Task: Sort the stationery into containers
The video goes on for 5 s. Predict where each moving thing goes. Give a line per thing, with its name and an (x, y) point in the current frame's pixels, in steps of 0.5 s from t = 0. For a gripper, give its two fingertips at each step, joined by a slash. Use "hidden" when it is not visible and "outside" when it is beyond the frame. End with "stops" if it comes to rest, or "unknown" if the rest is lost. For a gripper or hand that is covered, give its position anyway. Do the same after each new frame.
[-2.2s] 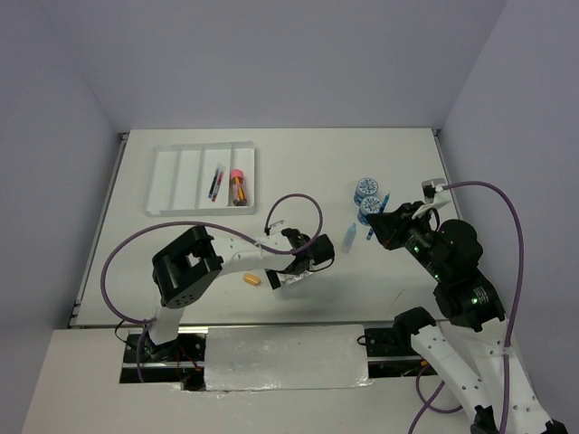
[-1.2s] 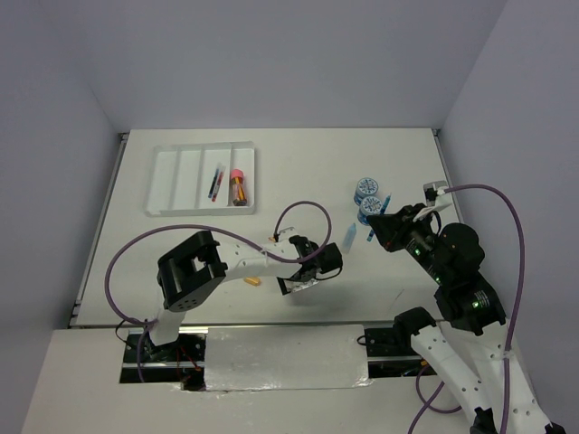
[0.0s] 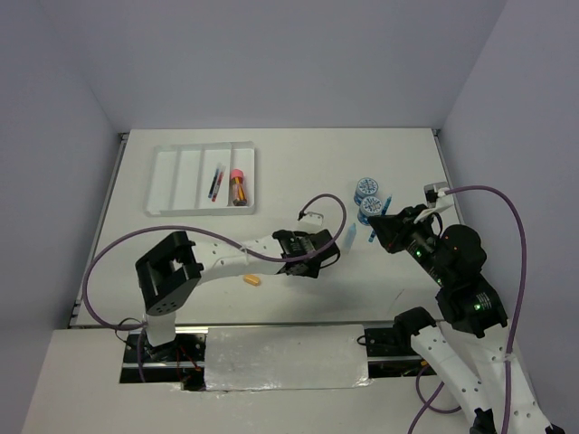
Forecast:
teal-blue pen: (380, 219) (379, 216) (378, 216) (376, 217) (375, 217) (373, 218) (366, 222) (337, 242) (305, 264) (288, 271) (286, 262)
robot's left gripper: (285, 261)/(308, 266) (289, 264)/(306, 254) (291, 269)/(304, 258) (289, 273)/(299, 264) (285, 273)/(298, 262) (281, 272)/(291, 264) (282, 273)/(286, 269) (264, 264)/(269, 261) (262, 247)/(267, 244) (278, 234)/(284, 234) (282, 218)/(286, 222)
robot's right gripper: (369, 215)/(372, 214) (368, 212)/(371, 212) (366, 213)/(369, 213) (365, 214)/(368, 213) (364, 214)/(367, 213) (361, 214)/(364, 213) (356, 217)/(359, 215) (314, 258)/(316, 256) (287, 280)/(288, 279) (278, 280)/(279, 279) (273, 267)/(274, 264)

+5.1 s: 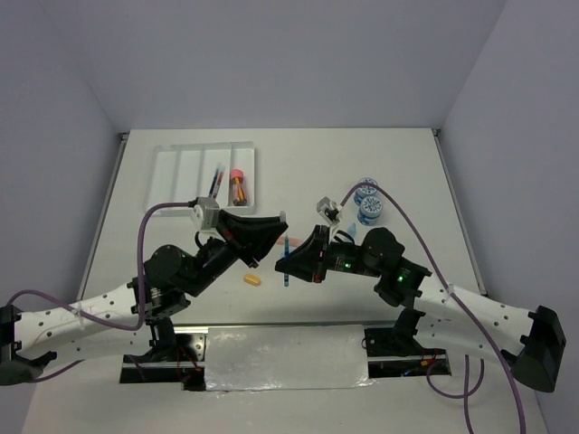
teal-blue pen: (286, 260) (287, 263) (289, 260) (290, 254) (292, 248) (294, 242) (293, 240) (294, 241) (295, 245) (297, 250) (297, 251)
clear pen cap: (282, 219) (285, 221) (288, 222) (289, 221) (291, 219) (292, 217) (291, 218) (291, 220) (294, 226) (297, 232) (298, 233)
robot's left gripper: (282, 219)/(286, 223) (284, 222)/(288, 226) (286, 223)/(290, 227) (289, 224)/(293, 228) (290, 224)/(294, 228) (291, 217)/(296, 223) (297, 225)/(302, 232) (299, 229)/(301, 232) (304, 237)/(306, 241) (305, 242)/(307, 247) (302, 237)/(307, 252)
robot's right gripper: (275, 265)/(275, 263) (275, 268)/(276, 266) (277, 265)/(278, 263) (279, 262)/(280, 260) (281, 256)/(282, 253) (281, 247)/(283, 243) (280, 245)/(281, 241) (280, 245)/(282, 241) (279, 262)/(282, 248) (281, 260)/(282, 250) (280, 258)/(280, 254)

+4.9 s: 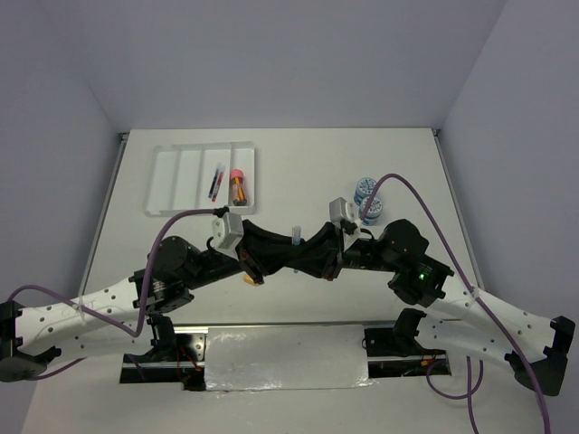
teal-blue pen: (296, 251) (295, 248) (293, 246) (293, 244) (292, 239) (290, 227) (287, 230) (285, 238) (289, 252) (293, 257) (294, 252)
clear pen cap: (297, 234) (295, 232) (293, 229) (292, 226) (291, 224) hidden hidden (283, 222) (287, 235) hidden hidden
robot's left gripper: (304, 242)/(306, 248) (297, 226)/(311, 265) (285, 200)/(304, 235) (296, 213)/(306, 228) (303, 217)/(307, 223) (299, 201)/(302, 206) (288, 209)/(292, 212) (283, 212)/(297, 230) (285, 209)/(302, 246) (300, 213)/(307, 240) (305, 220)/(308, 229)
robot's right gripper: (280, 258)/(280, 255) (280, 255)/(280, 251) (277, 256)/(278, 252) (277, 253)/(278, 250) (278, 249)/(278, 246) (276, 233)/(277, 229) (274, 245)/(275, 242) (271, 251)/(271, 247) (274, 268)/(273, 264) (279, 267)/(278, 263) (279, 265)/(278, 261)

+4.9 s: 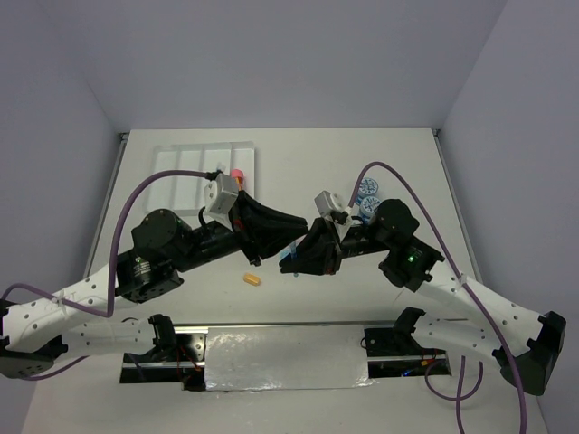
teal-blue pen: (294, 253) (293, 249) (292, 247) (290, 244) (289, 227) (289, 220) (280, 214) (251, 184) (225, 166) (219, 172) (220, 182)
clear pen cap: hidden (290, 228) (289, 227) (288, 227) hidden hidden hidden hidden hidden hidden (224, 168)
robot's left gripper: (306, 222)/(308, 229) (301, 220)/(310, 236) (293, 212)/(308, 242) (295, 220)/(298, 225) (296, 204)/(299, 209) (278, 201)/(281, 205) (274, 205)/(279, 207) (236, 156)/(242, 155) (212, 144)/(218, 144) (210, 153)/(215, 153) (202, 161)/(222, 161)
robot's right gripper: (279, 266)/(278, 262) (279, 259)/(278, 255) (276, 258)/(275, 254) (276, 259)/(276, 255) (275, 236)/(275, 232) (284, 229)/(283, 226) (279, 242)/(277, 224) (308, 209)/(328, 196) (326, 211)/(349, 201) (322, 220)/(343, 209) (319, 222)/(339, 211)

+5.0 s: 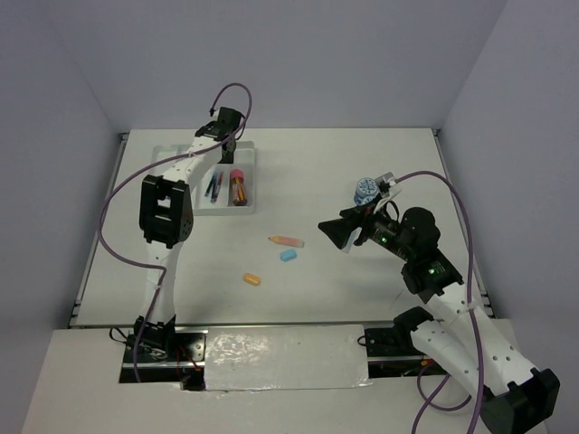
orange highlighter: (286, 241) (286, 241) (286, 241) (289, 234) (299, 217) (308, 208) (313, 227) (310, 231) (304, 241) (285, 269) (273, 267)
orange highlighter cap: (252, 279) (252, 279) (252, 279) (252, 279) (252, 279) (252, 279) (252, 279) (251, 280) (248, 275) (252, 233) (259, 229)
robot's left gripper: (204, 161)/(220, 161) (189, 161)/(219, 155) (178, 210)/(208, 198) (176, 222)/(208, 214) (190, 239)/(218, 225) (225, 271)/(248, 253) (242, 278)/(261, 261) (241, 285)/(256, 271) (243, 283)/(250, 277) (247, 223)/(253, 222) (260, 222)/(261, 232)
robot's right gripper: (319, 222)/(339, 211) (294, 232)/(317, 221) (284, 240)/(295, 226) (285, 244)/(290, 236) (289, 229)/(294, 224) (311, 221)/(318, 218) (315, 235)/(323, 231) (312, 239)/(319, 234) (303, 244)/(310, 240) (281, 271)/(284, 266) (274, 273)/(271, 267)

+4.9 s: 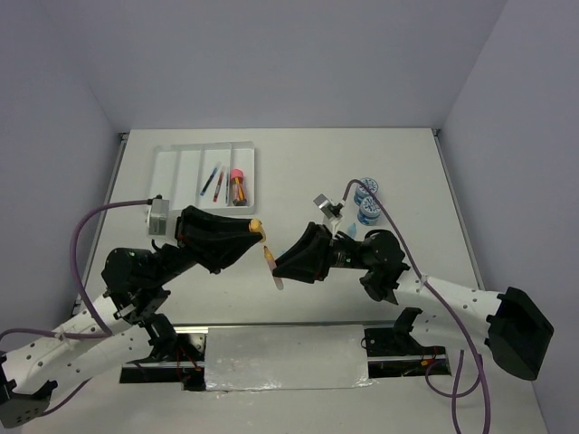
orange highlighter: (273, 268) (274, 264) (274, 260) (276, 258) (277, 256) (274, 247) (271, 242) (269, 240) stops
orange highlighter cap: (258, 230) (264, 225) (267, 223) (266, 225) (264, 225) (265, 223) (263, 221) (260, 218) (257, 216) (259, 217) (263, 219)
robot's left gripper: (260, 222)/(261, 232) (263, 217)/(265, 226) (268, 216)/(269, 225) (267, 218)/(268, 227) (266, 218)/(267, 227) (270, 219)/(271, 227) (270, 210)/(274, 234) (268, 215)/(272, 237) (270, 214)/(275, 235) (273, 218)/(276, 229) (283, 232)/(283, 245)
robot's right gripper: (273, 270)/(271, 265) (277, 267)/(275, 259) (272, 263)/(272, 255) (274, 260)/(273, 252) (276, 260)/(276, 251) (272, 248)/(272, 240) (264, 235)/(265, 226) (263, 237)/(263, 228) (263, 240)/(263, 230) (263, 241)/(263, 231) (260, 262)/(256, 241)

